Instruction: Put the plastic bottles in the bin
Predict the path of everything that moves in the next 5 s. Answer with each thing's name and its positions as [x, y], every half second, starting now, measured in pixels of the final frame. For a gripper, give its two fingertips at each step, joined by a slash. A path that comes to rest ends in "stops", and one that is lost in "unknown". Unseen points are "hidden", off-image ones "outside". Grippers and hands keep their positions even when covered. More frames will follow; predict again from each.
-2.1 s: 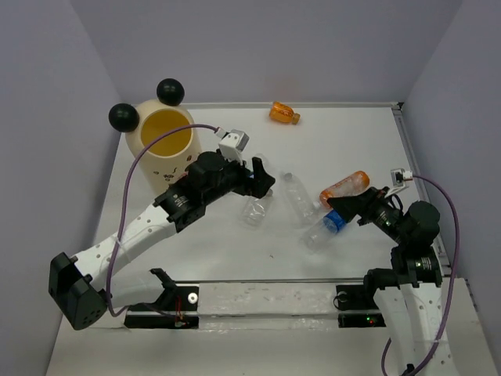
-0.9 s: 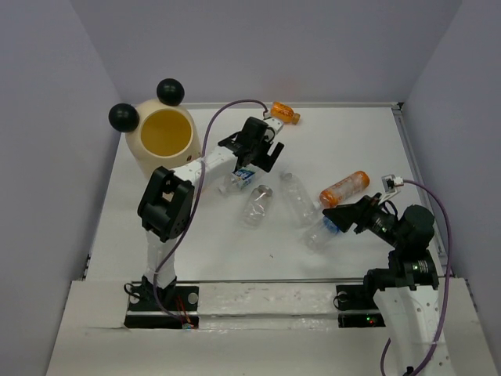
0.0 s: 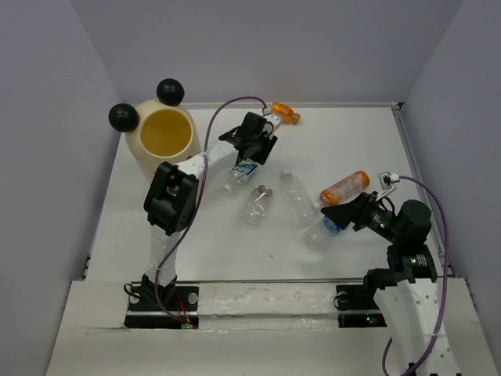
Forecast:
small clear bottle with blue-green label: [242, 174] [215, 133] [172, 102] [152, 94] hidden hidden hidden hidden hidden hidden hidden
clear bottle with silver cap: [257, 205] [257, 205] [257, 205] [257, 205] [257, 205] [257, 205] [257, 205] [255, 204] [236, 179] [198, 127] [170, 120]
robot's left gripper: [256, 151]/[266, 158] [177, 66]/[199, 69] [157, 94]/[177, 92] [137, 90]/[157, 84] [139, 102]/[170, 92] [135, 93]/[172, 84] [181, 140]/[210, 148] [188, 177]/[213, 189] [177, 180]/[202, 190] [127, 188]/[150, 175] [131, 192]/[153, 178]
robot's right gripper: [321, 208]/[331, 206] [322, 201]/[330, 198] [318, 204]/[324, 198] [313, 208]/[318, 201] [314, 211]/[318, 203] [293, 213]/[303, 209] [261, 201]/[283, 201] [247, 193]/[270, 196] [244, 185]/[264, 186] [181, 101]/[205, 91] [153, 121]/[174, 105]

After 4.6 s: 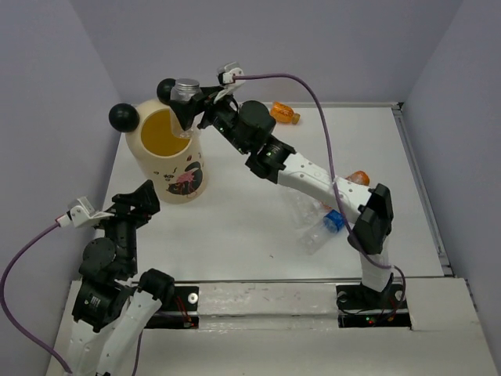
clear bottle with silver cap: [185, 108] [164, 124] hidden hidden hidden hidden hidden hidden hidden hidden hidden
short orange bottle: [284, 114] [284, 114] [284, 114] [284, 114] [284, 114] hidden hidden hidden [184, 130] [160, 123] [159, 124]
robot's left gripper: [128, 191]/[150, 177] [131, 192]/[153, 178] [131, 192]/[153, 178] [132, 192]/[155, 178] [140, 186]/[165, 174] [137, 182]/[163, 170] [137, 180]/[163, 169] [131, 182]/[157, 171] [120, 189]/[143, 177] stops
robot's right gripper: [171, 99]/[194, 88] [151, 121]/[172, 105] [156, 133]/[178, 111] [242, 88]/[258, 81] [277, 114]/[296, 100] [278, 118]/[294, 103] [281, 113]/[292, 105] [247, 112]/[263, 102] [172, 132]/[185, 114] [150, 132]/[163, 114] [152, 134]/[168, 116]

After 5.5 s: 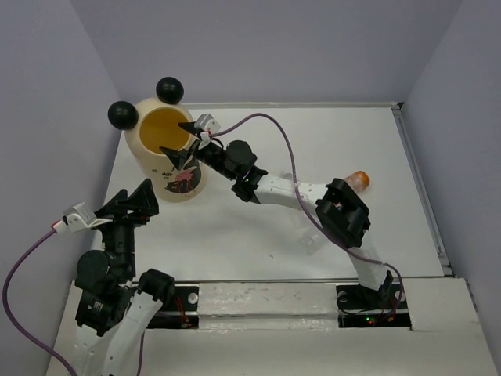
tall clear unlabelled bottle: [298, 197] [298, 197] [298, 197] [298, 197] [293, 197] [281, 198] [258, 180] [188, 158] [126, 156] [110, 165] [112, 166]
clear bottle with wide blue label: [326, 228] [326, 228] [326, 228] [326, 228] [332, 230] [338, 231] [333, 218] [270, 177] [194, 129] [159, 106] [160, 123]
robot's left gripper: [125, 186]/[149, 176] [187, 173]/[210, 170] [260, 194]/[284, 191] [281, 189]/[304, 183] [282, 193]/[305, 189] [279, 192]/[297, 190] [260, 183]/[280, 183] [193, 148]/[213, 146] [105, 152]/[120, 147] [103, 163]/[120, 156] [105, 165]/[123, 157]
robot's right gripper: [161, 144]/[179, 123] [250, 154]/[254, 153] [327, 181]/[349, 191] [346, 199]/[366, 215] [333, 211]/[351, 226] [331, 215]/[344, 227] [330, 210]/[342, 220] [261, 176]/[275, 174] [168, 120]/[186, 108] [143, 103]/[162, 89] [145, 123]/[169, 106]

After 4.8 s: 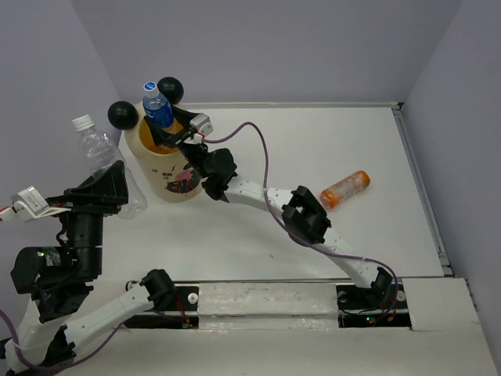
tall clear unlabelled bottle: [110, 168] [117, 162] [164, 129] [160, 114] [154, 108] [160, 119] [217, 232] [233, 281] [255, 297] [270, 290] [261, 271]
clear bottle with wide blue label: [160, 116] [158, 137] hidden hidden hidden hidden hidden [158, 137] stops
robot's left gripper: [106, 165]/[124, 158] [112, 160]/[131, 153] [152, 133]/[180, 125] [146, 118]/[171, 107] [141, 114]/[165, 102] [137, 118]/[168, 102] [129, 119]/[160, 103] [125, 128]/[156, 116] [144, 159]/[173, 151] [149, 168]/[178, 162] [145, 170]/[174, 164]
robot's right gripper: [145, 115]/[164, 102] [156, 127]/[181, 106] [239, 163]/[239, 163] [277, 182]/[277, 182] [277, 186]/[277, 186] [281, 188]/[281, 188] [283, 191]/[283, 191] [244, 231]/[261, 214] [236, 273]/[253, 253] [245, 286]/[264, 272] [238, 272]/[253, 260]

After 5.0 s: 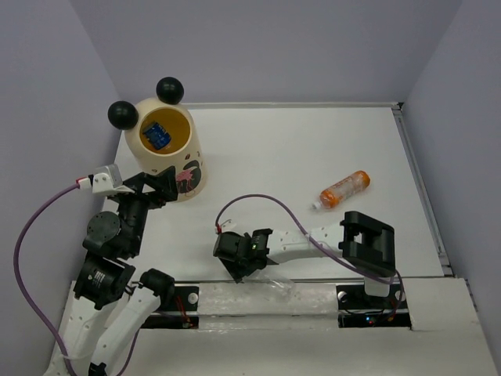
tall clear unlabelled bottle: [262, 276] [243, 193] [166, 117] [156, 120] [161, 140] [158, 143] hidden hidden hidden hidden hidden
long bottle with orange label: [343, 190] [343, 190] [343, 190] [343, 190] [343, 190] [343, 190] [343, 190] [343, 190] [318, 166] [196, 115] [163, 108]
robot's left gripper: [146, 170]/[175, 164] [131, 183]/[158, 172] [115, 189]/[140, 174] stops
robot's right gripper: [237, 272]/[253, 260] [211, 186]/[228, 175] [142, 116]/[156, 95] [132, 121]/[143, 99] [145, 147]/[160, 122] [233, 122]/[233, 122] [352, 162]/[374, 178] [350, 174]/[369, 190] [334, 153]/[345, 159] [194, 92]/[211, 81] [144, 104]/[158, 89]

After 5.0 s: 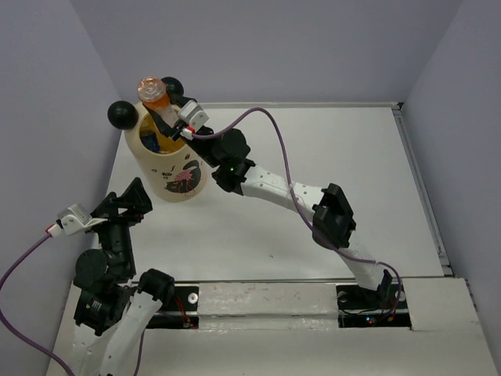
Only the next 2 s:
long bottle with orange label: [161, 107] [161, 127] [166, 131] [165, 140] [165, 140]
robot's left gripper: [113, 189]/[138, 175] [113, 189]/[138, 175] [111, 190]/[135, 174] [112, 188]/[137, 171] [148, 179]/[173, 174]
robot's right gripper: [143, 103]/[157, 88] [146, 124]/[156, 110] [155, 138]/[171, 111] [205, 141]/[230, 112] [311, 195]/[331, 184]

